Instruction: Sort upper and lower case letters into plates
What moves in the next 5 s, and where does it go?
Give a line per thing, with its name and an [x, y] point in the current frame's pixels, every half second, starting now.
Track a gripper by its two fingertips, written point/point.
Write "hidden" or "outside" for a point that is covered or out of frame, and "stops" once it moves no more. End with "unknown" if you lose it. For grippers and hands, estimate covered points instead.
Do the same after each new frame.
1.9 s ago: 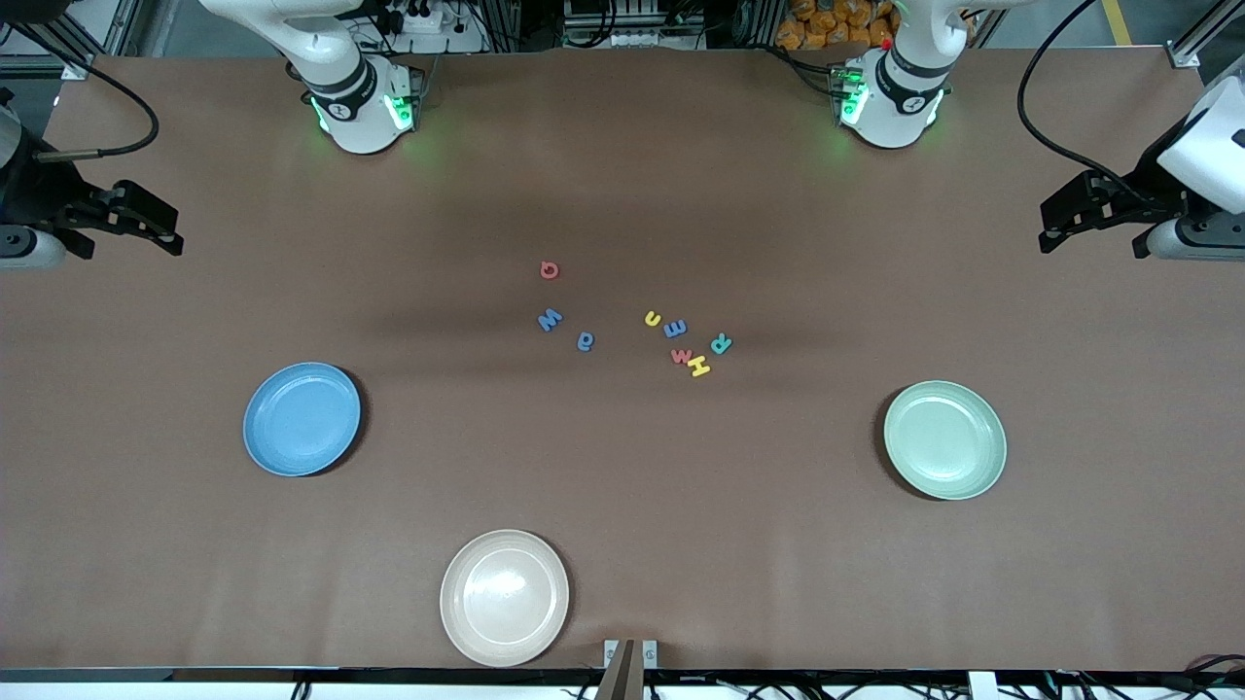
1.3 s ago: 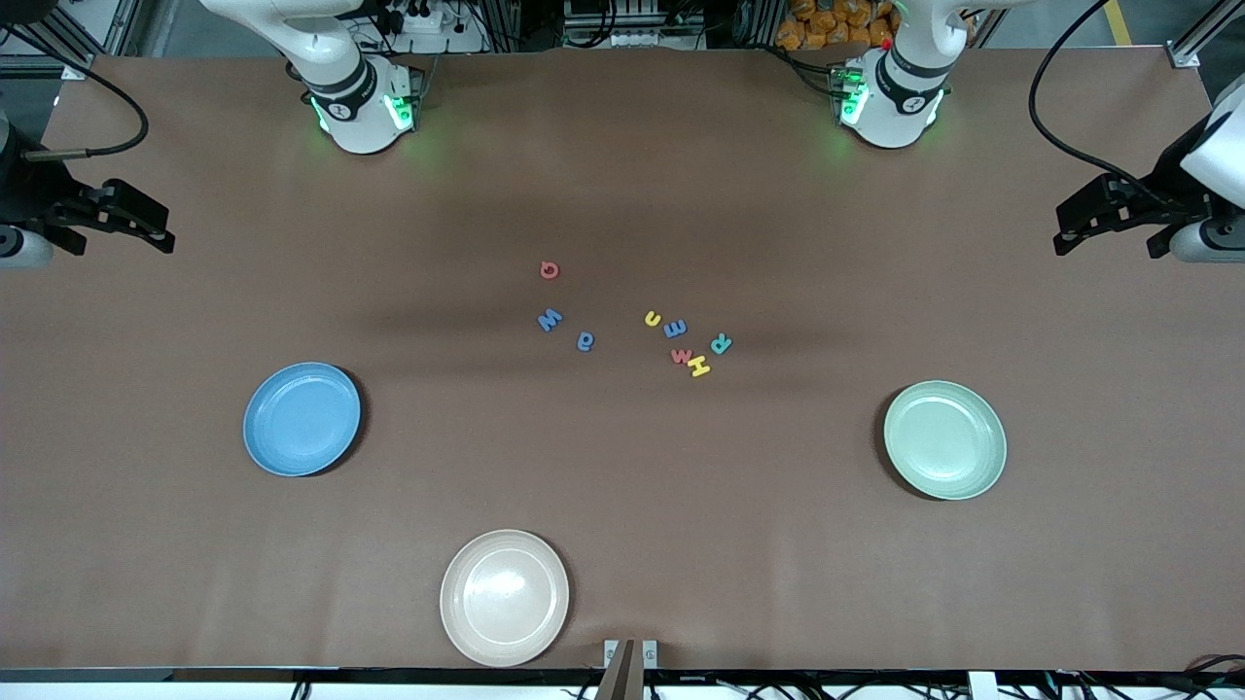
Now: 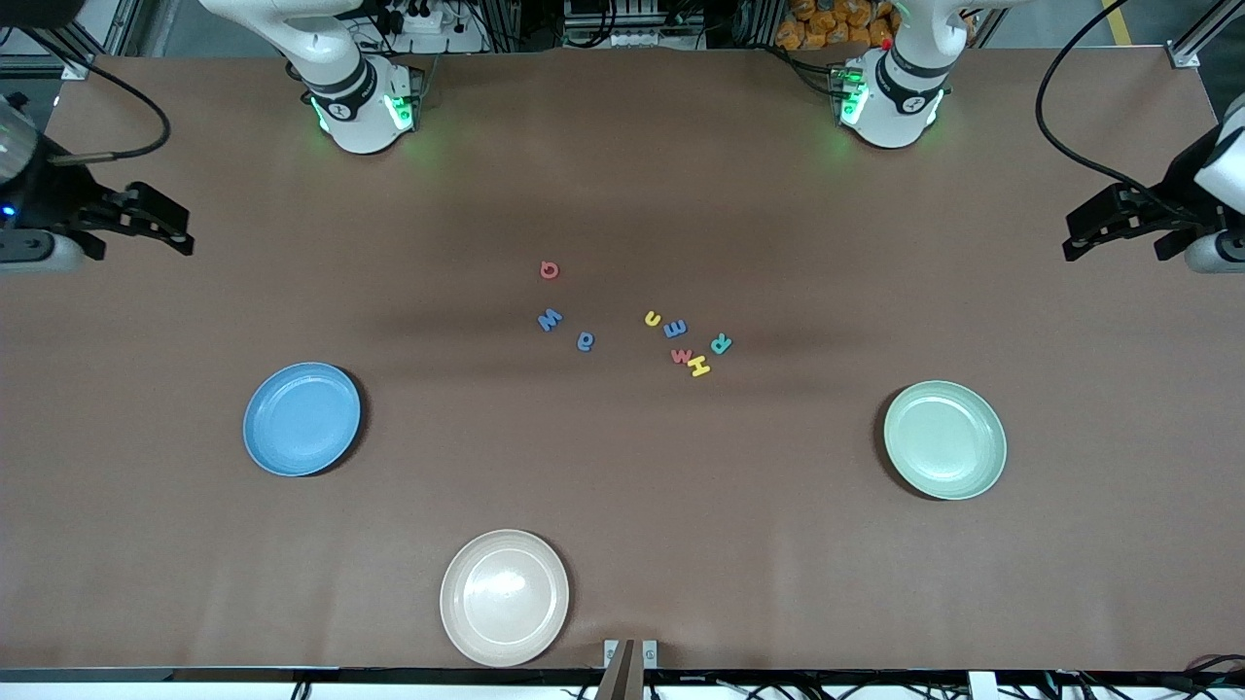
robot's left gripper: [1068, 255]/[1152, 253] [1077, 242]/[1162, 240] [1067, 245]/[1150, 242] [1064, 246]/[1147, 243] [1046, 245]/[1127, 244] [1017, 243]/[1096, 246] [1015, 244]/[1095, 246] [1016, 244]/[1095, 246] [1003, 245]/[1082, 247] [991, 249]/[1069, 250] [991, 249]/[1068, 250]
robot's right gripper: [110, 254]/[190, 249] [239, 322]/[313, 306] [357, 371]/[420, 349] [430, 370]/[487, 344] [475, 371]/[527, 344] [517, 355]/[567, 335] [562, 337]/[611, 326] [600, 326]/[647, 314] [644, 342]/[690, 324] [656, 353]/[694, 322] [660, 364]/[695, 332]

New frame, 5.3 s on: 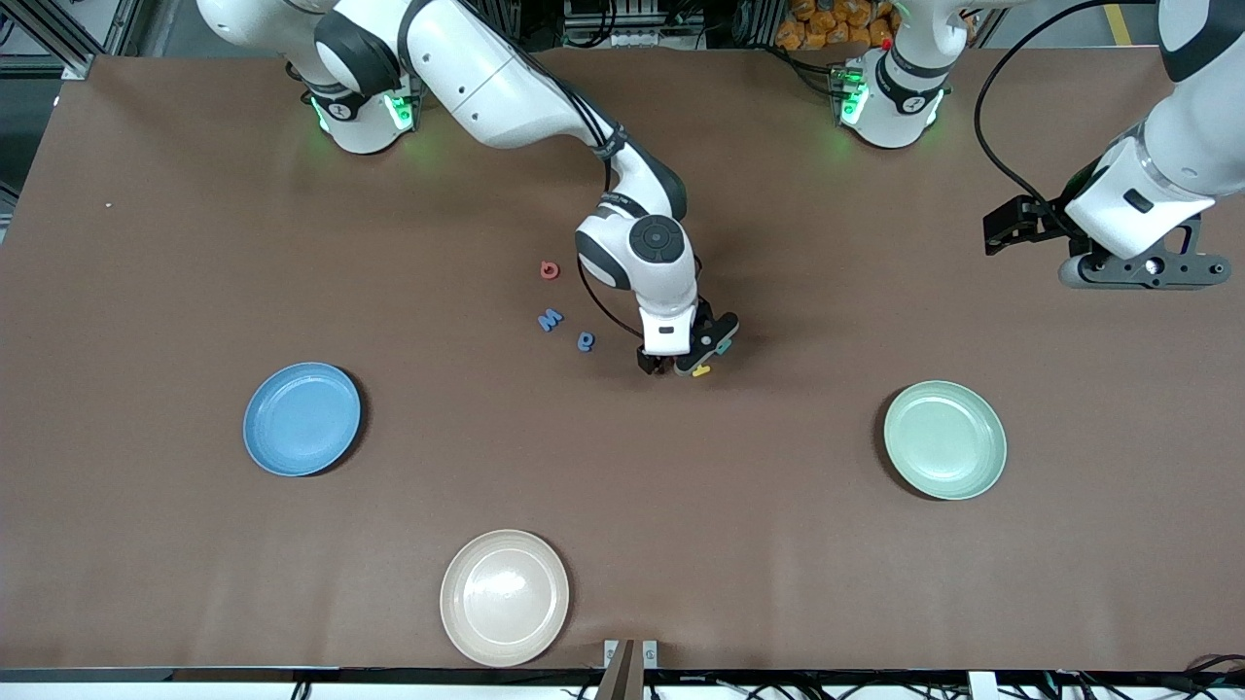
red letter w: hidden hidden hidden hidden [422, 432] [326, 438] [314, 450] stops
robot's left gripper: [990, 249]/[1067, 250] [989, 249]/[1067, 250] [989, 249]/[1066, 250] [964, 255]/[1041, 254] [871, 309]/[941, 313] [713, 303]/[775, 298] [601, 302]/[658, 301] [539, 296]/[590, 314] [542, 305]/[583, 334] [530, 306]/[562, 331] [528, 305]/[556, 328]
robot's right gripper: [660, 368]/[694, 336] [670, 367]/[690, 348] [675, 365]/[690, 352] [629, 381]/[647, 368] [463, 429]/[486, 420] [313, 438]/[335, 433] [288, 444]/[317, 438] [273, 447]/[324, 436] stops

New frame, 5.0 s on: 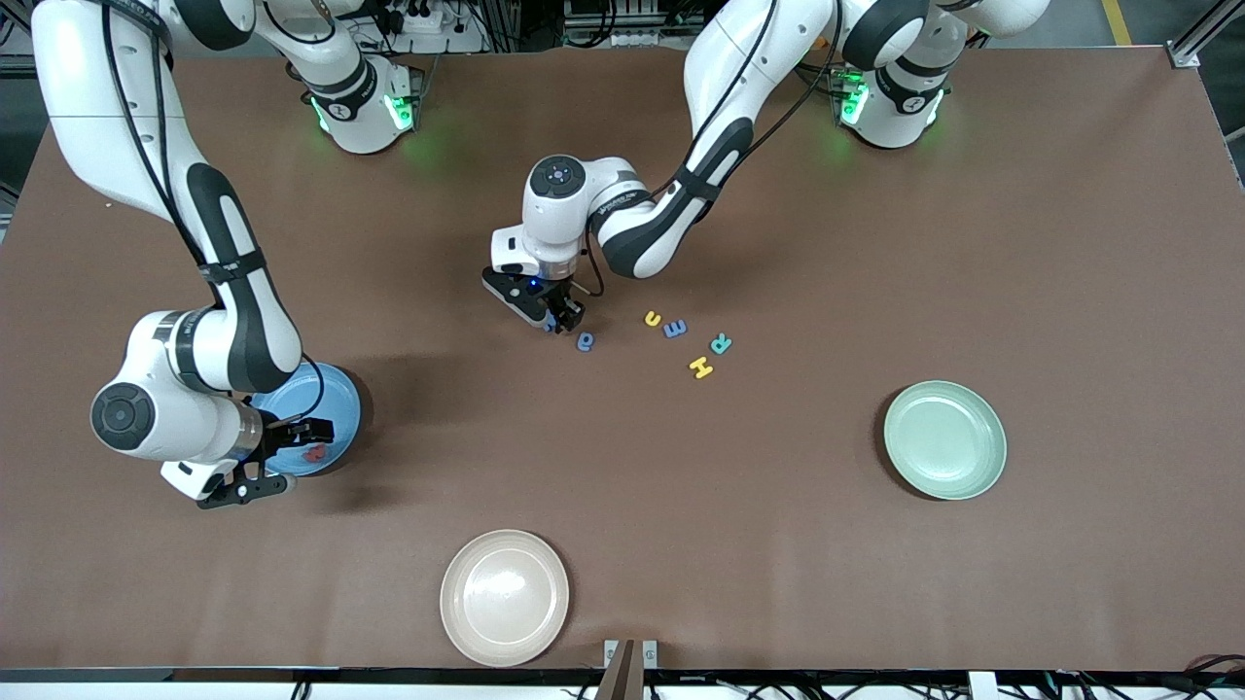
robot's left gripper: [528, 305]/[556, 328] [530, 307]/[554, 327] [532, 310]/[555, 329] [532, 308]/[554, 327] [539, 315]/[552, 326] [548, 318]/[563, 328] [700, 321]/[723, 326] [864, 349]/[890, 347] [928, 392]/[951, 387] [950, 432]/[970, 426] [939, 439]/[983, 429]
robot's right gripper: [275, 449]/[327, 437] [275, 449]/[327, 437] [275, 449]/[327, 437] [275, 449]/[327, 437] [276, 449]/[327, 437] [276, 449]/[328, 437] [277, 449]/[329, 437] [332, 449]/[383, 430] [432, 430]/[479, 400] [543, 369]/[587, 341] [584, 334]/[632, 319]

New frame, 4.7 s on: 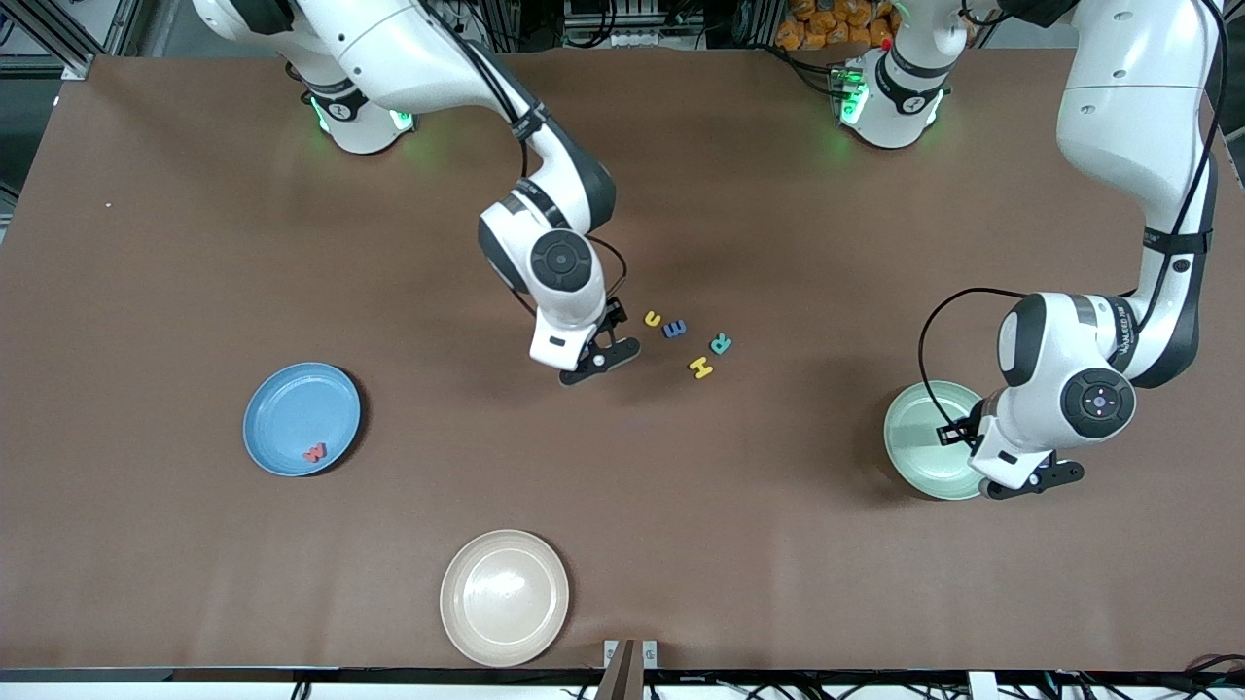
robot's left gripper: [950, 436]/[972, 430] [936, 440]/[990, 428] [956, 441]/[1015, 435] [994, 426]/[1062, 419] [1025, 392]/[1103, 386] [1017, 343]/[1100, 342] [995, 333]/[1077, 335] [995, 330]/[1078, 332] [894, 306]/[973, 317] [695, 282]/[763, 291] [560, 271]/[619, 272]
robot's right gripper: [559, 351]/[606, 329] [606, 319]/[654, 308] [658, 309]/[705, 296] [650, 335]/[697, 323] [645, 337]/[691, 324] [655, 336]/[681, 328] [660, 340]/[680, 335] [573, 395]/[596, 394] [399, 457]/[424, 456] [288, 467]/[312, 461] [273, 466]/[326, 450]

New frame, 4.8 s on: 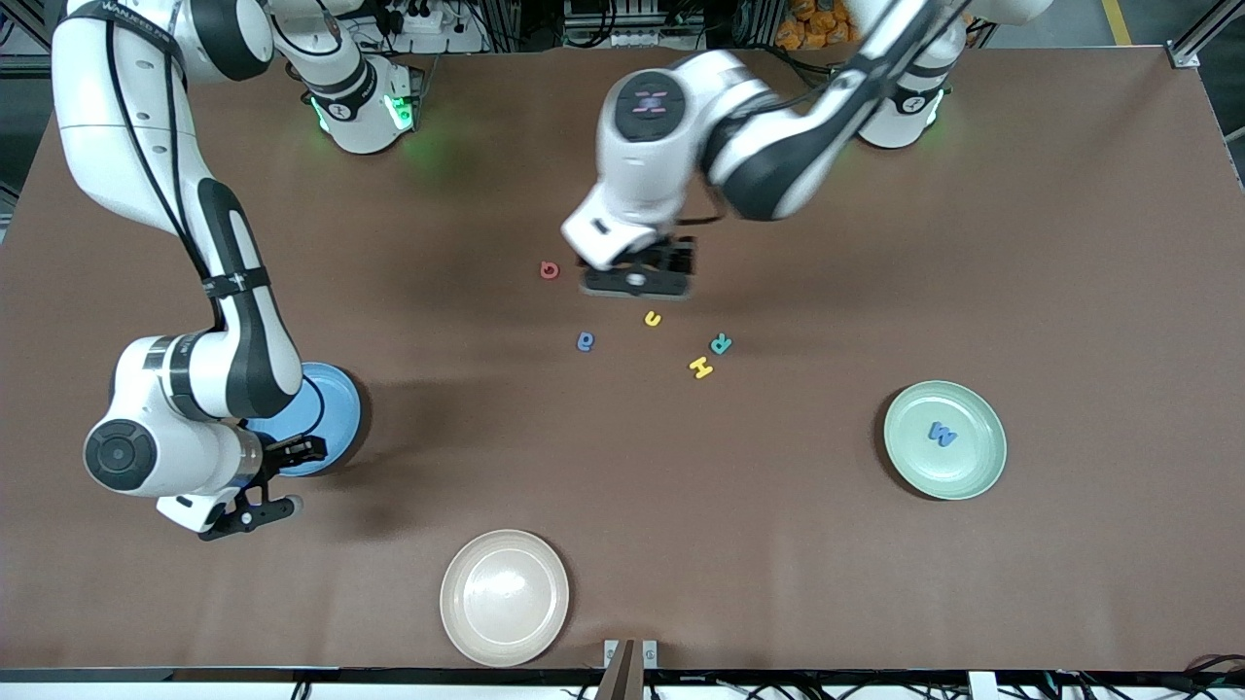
robot's left gripper: [599, 274]/[660, 278] [531, 270]/[586, 267] [521, 274]/[569, 268] [520, 273]/[563, 267] [526, 274]/[563, 269] [532, 273]/[566, 268] [537, 272]/[562, 268] [535, 274]/[553, 271] [580, 303]/[600, 297] [683, 313]/[707, 308] [832, 338]/[859, 334]
robot's right gripper: [277, 467]/[319, 454] [274, 465]/[328, 449] [280, 467]/[333, 449] [278, 469]/[333, 449] [283, 467]/[337, 449] [269, 468]/[323, 454] [270, 467]/[324, 453] [277, 466]/[329, 452] [342, 457]/[393, 444] [510, 402]/[561, 383] [615, 336]/[656, 307]

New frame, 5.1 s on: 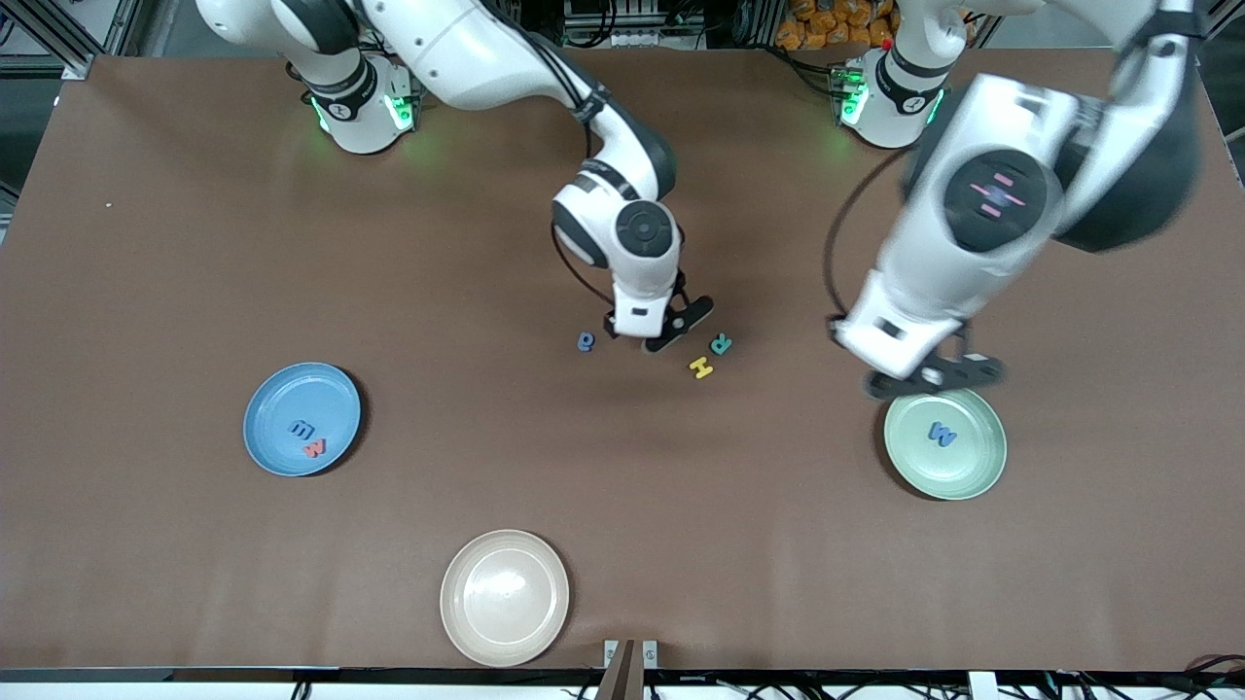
yellow letter u: hidden hidden hidden hidden hidden hidden [517, 432] [462, 444] [389, 459] [351, 466] [349, 464]
robot's left gripper: [862, 346]/[889, 342] [991, 388]/[1017, 386] [984, 420]/[1007, 418] [965, 434]/[985, 431] [949, 439]/[988, 434] [975, 443]/[1034, 436] [922, 435]/[984, 434] [793, 404]/[854, 421] [734, 387]/[785, 415] [682, 356]/[722, 387] [672, 345]/[710, 378]
robot's right gripper: [625, 328]/[664, 298] [630, 327]/[665, 297] [634, 334]/[668, 304] [632, 334]/[663, 306] [639, 324]/[649, 316] [614, 358]/[627, 350] [524, 424]/[540, 418] [409, 468]/[425, 464] [348, 467]/[364, 463] [332, 464]/[348, 460] [338, 462]/[354, 458]

